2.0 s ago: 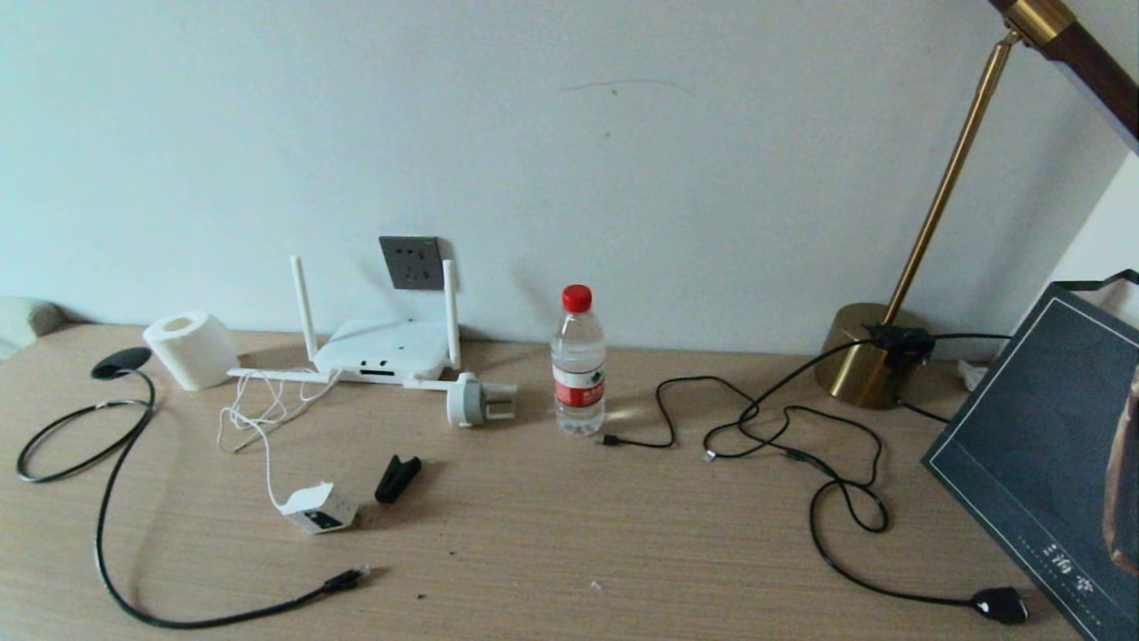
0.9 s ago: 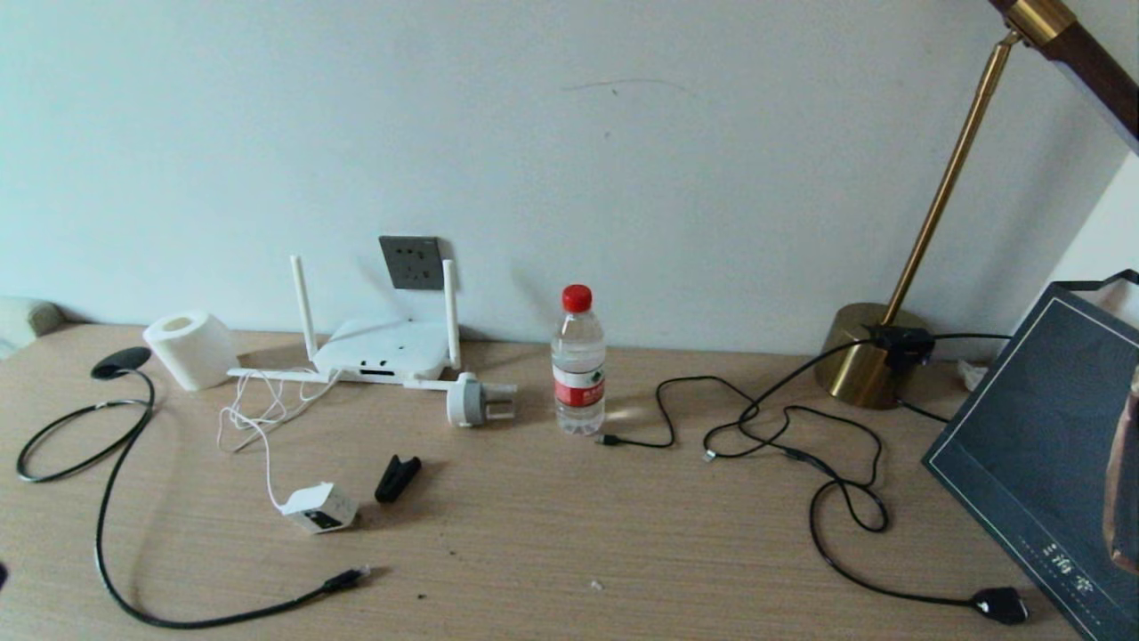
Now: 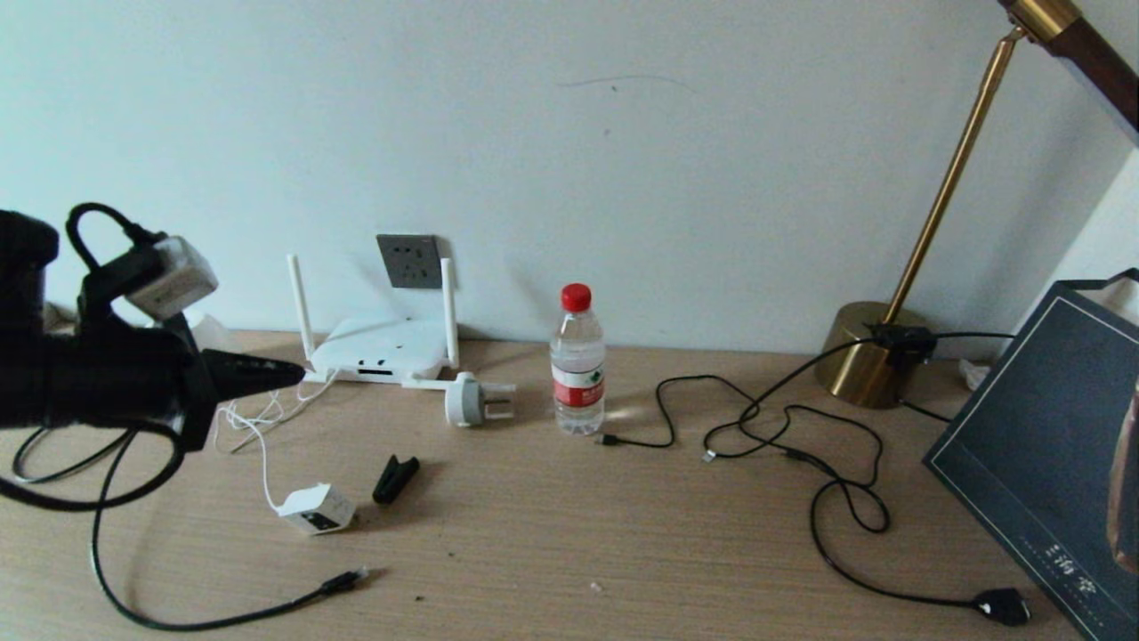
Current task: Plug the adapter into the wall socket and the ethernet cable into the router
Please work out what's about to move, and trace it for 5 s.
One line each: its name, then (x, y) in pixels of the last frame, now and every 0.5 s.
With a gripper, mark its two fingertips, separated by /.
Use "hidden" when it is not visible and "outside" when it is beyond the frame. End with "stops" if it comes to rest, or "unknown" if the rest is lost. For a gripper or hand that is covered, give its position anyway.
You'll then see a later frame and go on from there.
white power adapter: (319, 509) (319, 509) (319, 509) (319, 509) (319, 509) (319, 509) (319, 509) (319, 509) (321, 507) (334, 485) (325, 457)
robot's left gripper: (281, 366)/(282, 368) (286, 450)/(287, 469) (279, 430)/(259, 502) (292, 432)/(258, 517) (330, 429)/(301, 510) (331, 441)/(300, 525) (332, 448)/(302, 532) (335, 450)/(306, 534) (326, 470)/(309, 516) (323, 484)/(316, 503) (343, 432)/(340, 451)

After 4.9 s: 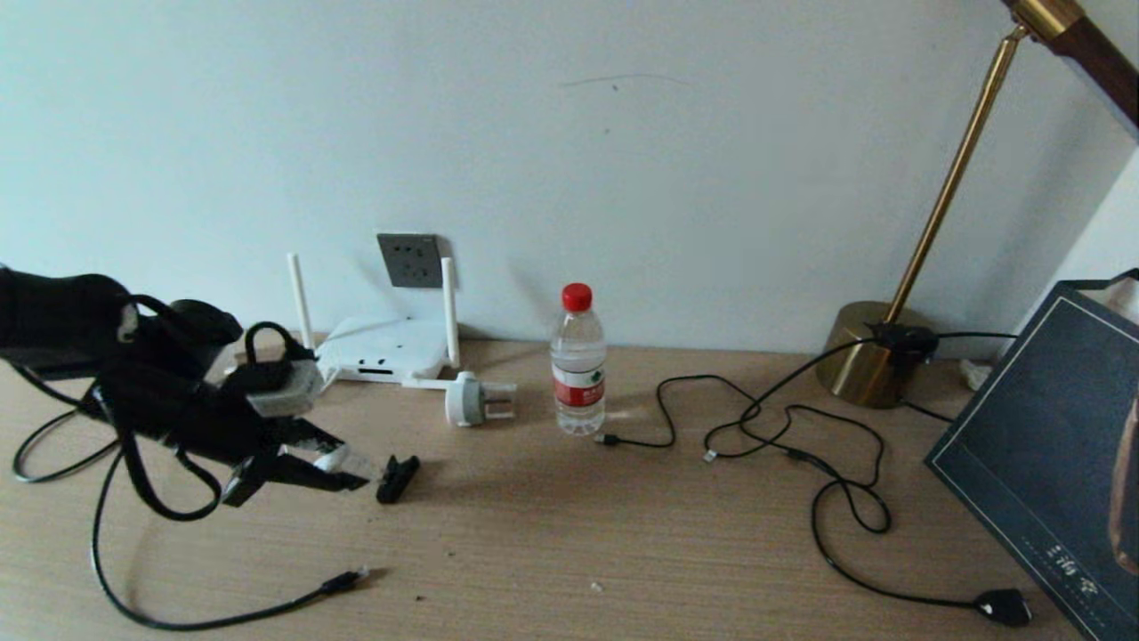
white power adapter: (347, 468) (265, 427) (235, 376) (299, 316) (360, 277) (360, 251) (370, 261) (380, 271) (387, 274) stops
robot's left gripper: (341, 458)/(337, 477) (289, 382)/(289, 399) (223, 350)/(226, 353) (287, 298)/(297, 291) (340, 268)/(357, 268) (344, 246)/(362, 249) (353, 257)/(370, 258) (368, 270)/(384, 272) (373, 268)/(389, 270) stops

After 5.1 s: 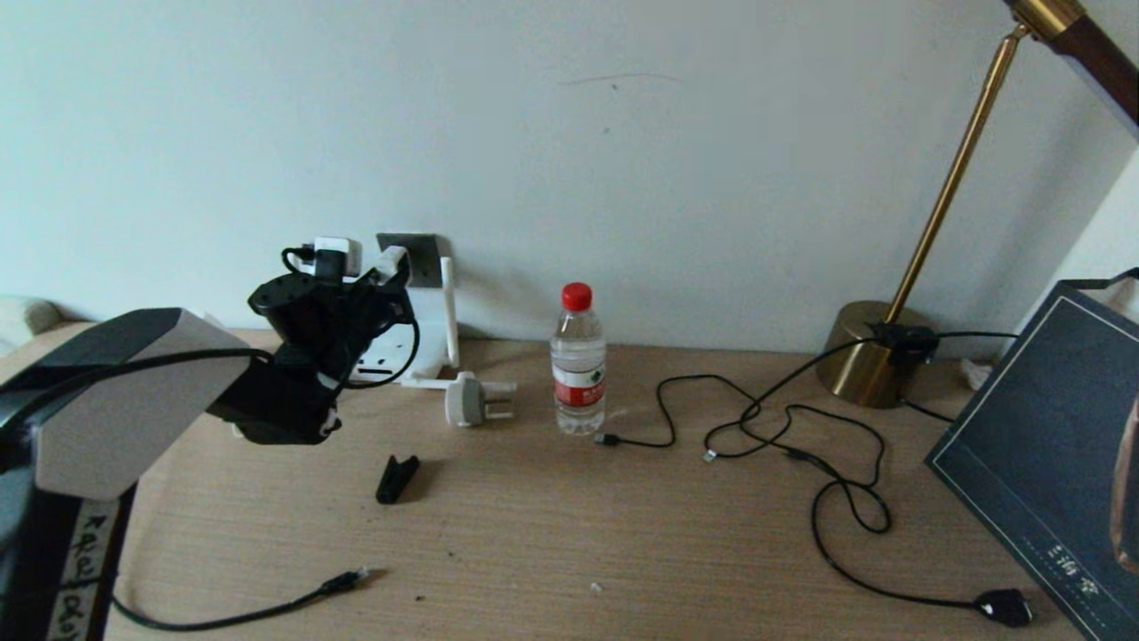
robot's left gripper: (373, 261)/(389, 263) (375, 261)/(391, 262) (377, 262)/(392, 264) (378, 264)/(393, 265) (383, 261)/(398, 262) (388, 263)/(403, 263) (390, 267)/(405, 267) (381, 268)/(415, 268) (368, 265)/(422, 266) (351, 267)/(417, 268) (305, 314)/(385, 319)

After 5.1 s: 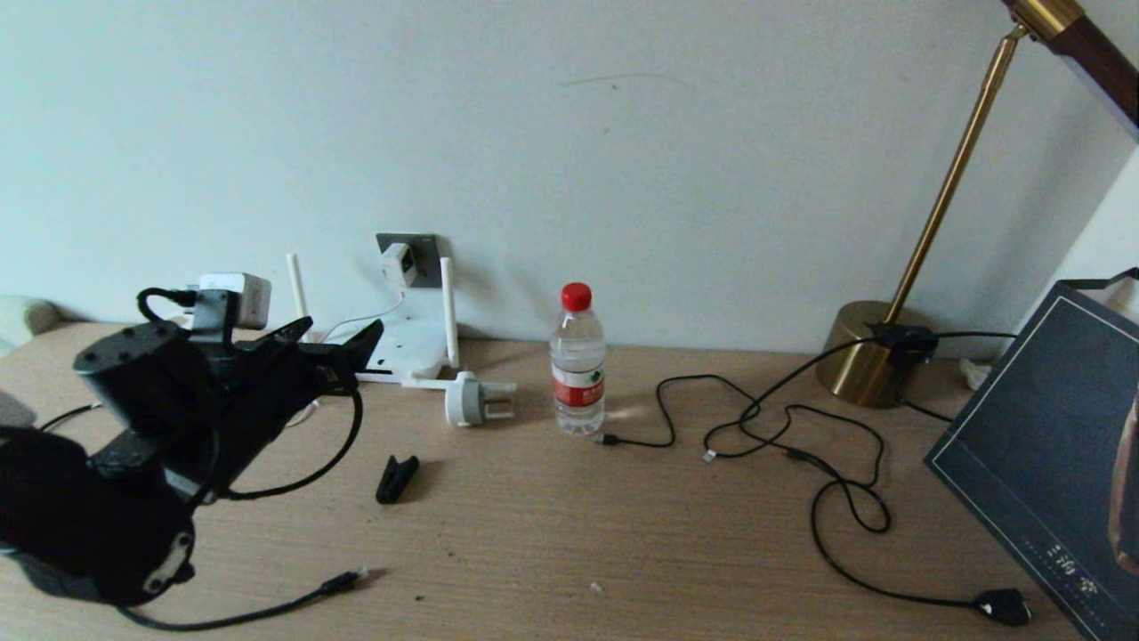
robot's left gripper: (293, 317)/(364, 322) (269, 380)/(273, 382) (302, 482)/(303, 485) (292, 548)/(287, 567) (278, 549)/(249, 629) (306, 540)/(282, 630) (316, 540)/(296, 634) (312, 536)/(293, 630) (316, 521)/(301, 611) (312, 517)/(299, 607) (311, 535)/(303, 591)

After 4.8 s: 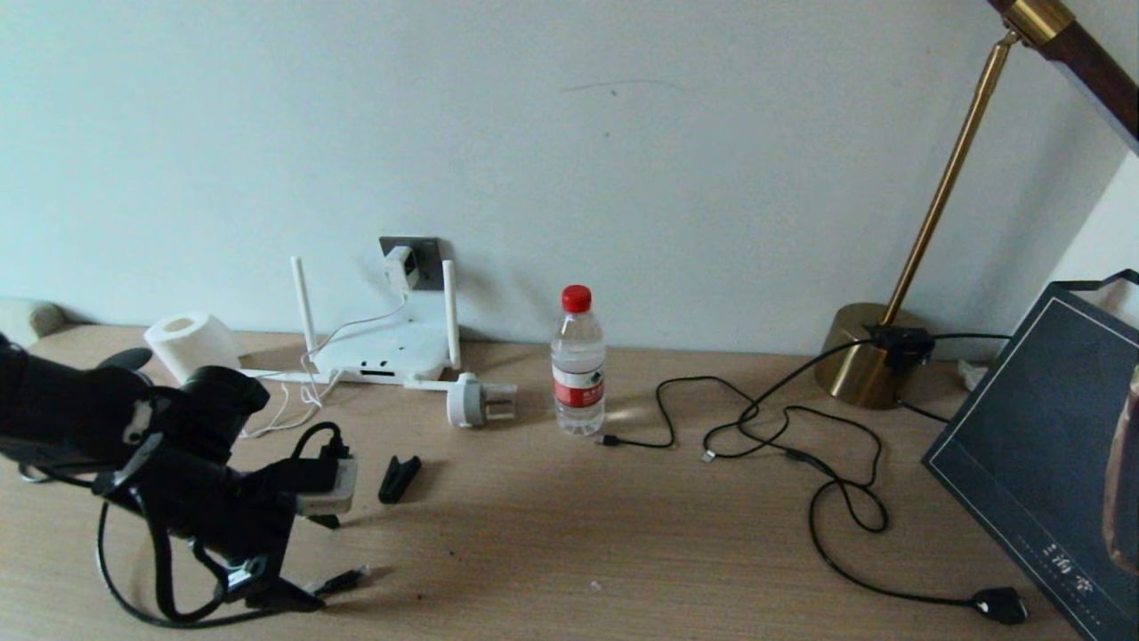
black ethernet cable: (128, 495) (131, 492) (139, 481) (165, 449) (190, 418) (206, 407) (229, 404) (241, 404) (261, 398) (284, 385) (299, 387)
robot's left gripper: (311, 525)/(299, 602) (312, 549)/(307, 579) (316, 558)/(315, 561) (339, 513)/(339, 516) (375, 419)/(375, 422) (414, 399)/(414, 402) (463, 397)/(462, 401) (477, 399)/(477, 403) (522, 386)/(522, 389) (560, 335)/(560, 338) (602, 334)/(602, 337)
robot's right gripper: outside outside outside outside outside outside outside (1053, 378)/(1053, 379) (948, 365)/(940, 384) (846, 362)/(839, 391) (753, 360)/(764, 388)

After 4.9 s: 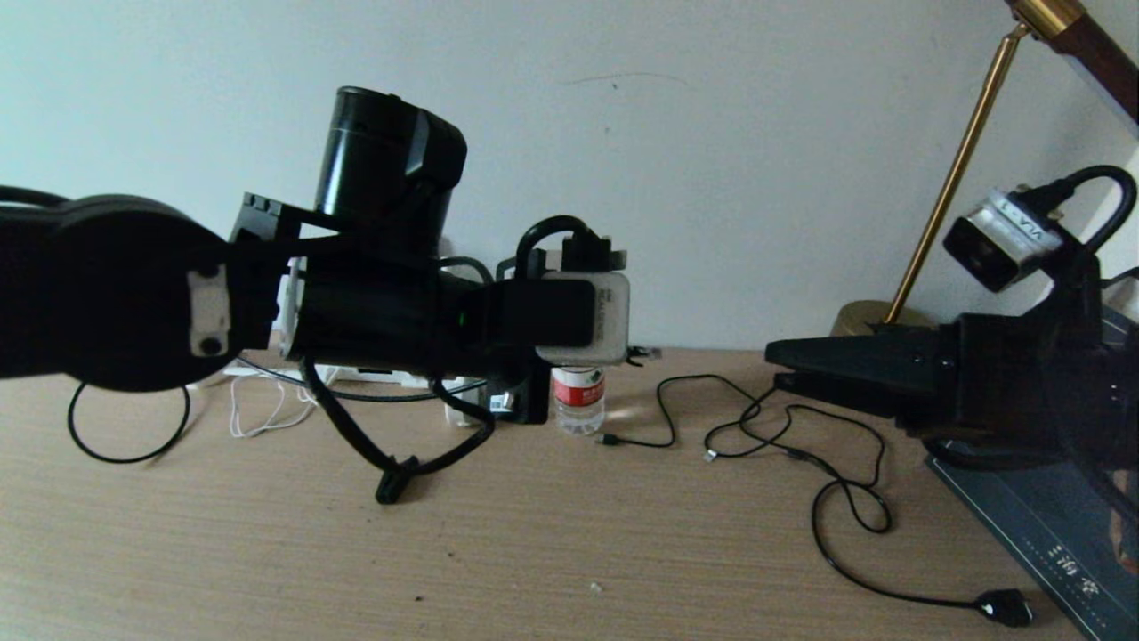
robot's left gripper: (599, 332)/(599, 336) (609, 337)/(609, 340) (614, 342)/(614, 346) (609, 346)/(609, 350) (613, 348)/(612, 352) (616, 349)/(616, 353) (622, 351)/(622, 354) (623, 345)/(623, 348) (624, 346)/(624, 349) (624, 344)/(624, 347) (623, 335)/(624, 363)
robot's right gripper: (764, 356)/(772, 385) (680, 379)/(710, 403) (643, 361)/(683, 388) (626, 353)/(669, 380) (635, 361)/(660, 376) (649, 369)/(650, 369) (652, 368)/(653, 369) (643, 359)/(669, 374) (645, 362)/(669, 377) (657, 371)/(660, 373) (654, 376)/(658, 378)

